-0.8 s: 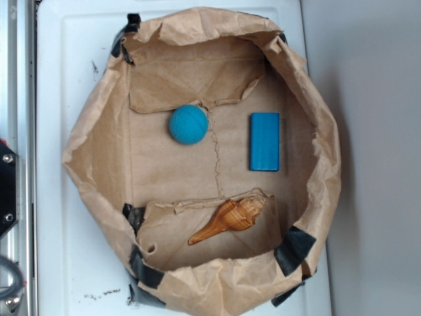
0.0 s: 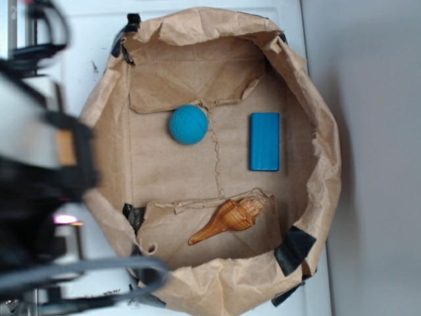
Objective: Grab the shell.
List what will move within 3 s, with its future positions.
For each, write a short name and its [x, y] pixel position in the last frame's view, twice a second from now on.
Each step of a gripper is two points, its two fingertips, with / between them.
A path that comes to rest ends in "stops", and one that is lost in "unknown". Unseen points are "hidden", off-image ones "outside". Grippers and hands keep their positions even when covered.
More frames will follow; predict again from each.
black robot gripper: [36, 118]/[33, 188] [90, 114]/[87, 180] [144, 110]/[141, 173] [198, 106]/[194, 166] [234, 123]/[222, 179] [259, 144]/[240, 195] [262, 151]/[243, 199]

